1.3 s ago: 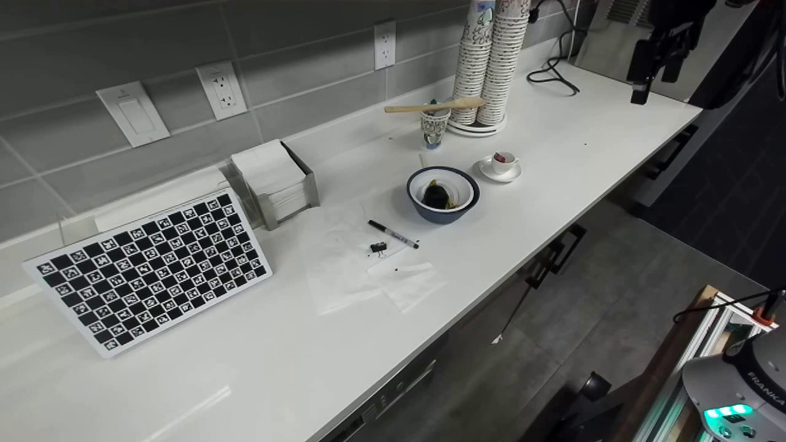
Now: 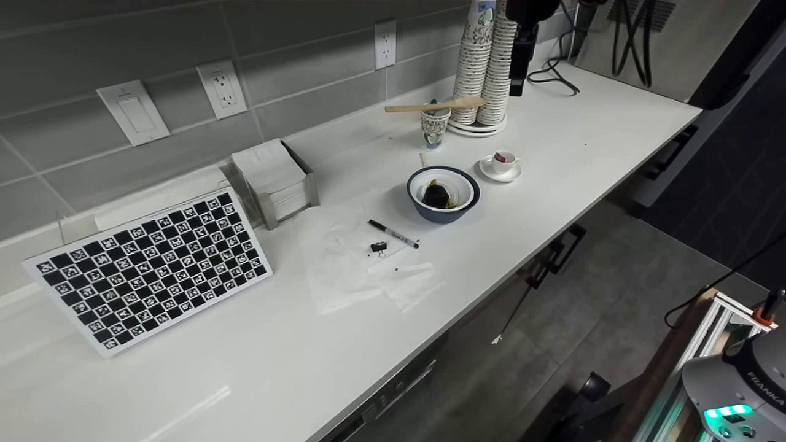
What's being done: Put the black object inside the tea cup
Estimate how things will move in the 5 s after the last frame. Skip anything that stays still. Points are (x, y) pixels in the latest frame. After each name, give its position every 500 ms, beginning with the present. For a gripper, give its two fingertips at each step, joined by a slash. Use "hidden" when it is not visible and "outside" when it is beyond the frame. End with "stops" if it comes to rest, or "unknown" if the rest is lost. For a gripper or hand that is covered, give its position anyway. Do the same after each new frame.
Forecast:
gripper: (523, 69)/(516, 93) (517, 77)/(512, 101) (488, 137)/(481, 165) (447, 135)/(447, 168) (420, 143)/(427, 174) (385, 174)/(399, 206) (377, 206)/(396, 233) (374, 219)/(386, 240) (371, 227)/(383, 248) (377, 243)/(383, 253) (379, 240)/(379, 240)

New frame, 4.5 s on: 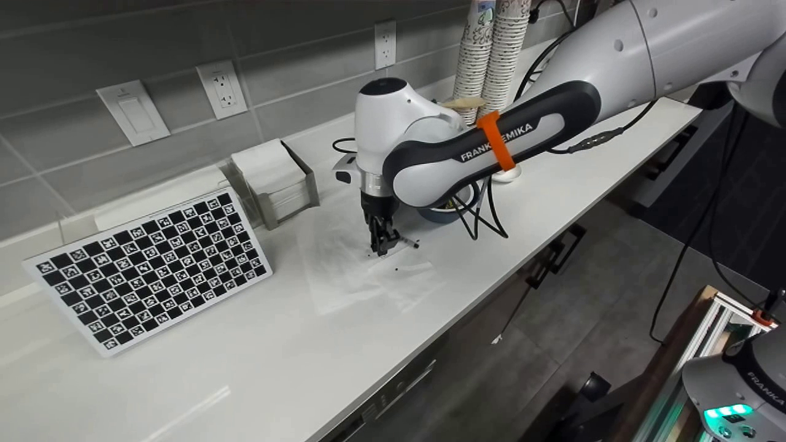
small black binder clip: (379, 249) (381, 245) (382, 212) (425, 197) (468, 198) (483, 187) (518, 154) (526, 142) (516, 143) (510, 148) (505, 160)
gripper: (377, 242)/(383, 253) (378, 240)/(379, 241) (380, 207)/(381, 208) (424, 190)/(424, 190) (471, 191)/(471, 192) (485, 178)/(484, 179) (530, 143)/(530, 143) (530, 130)/(529, 130) (520, 137)/(519, 137) (514, 142)/(513, 142) (521, 142)/(504, 145)

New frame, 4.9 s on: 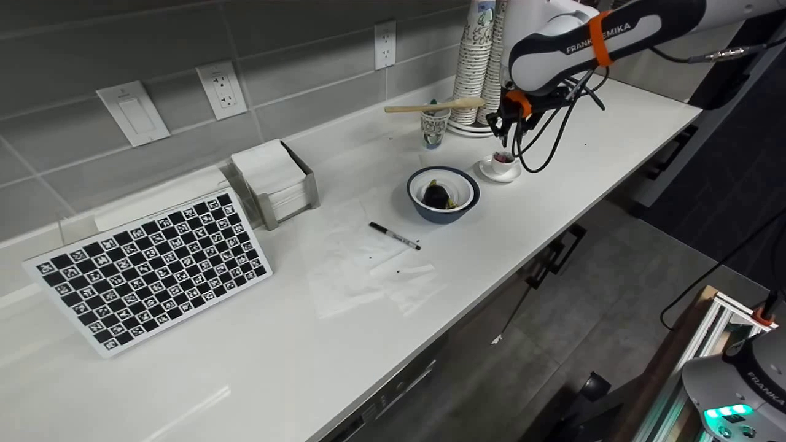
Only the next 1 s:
gripper: (518, 142)/(506, 145) (531, 143)/(501, 149) (525, 155)/(495, 168)

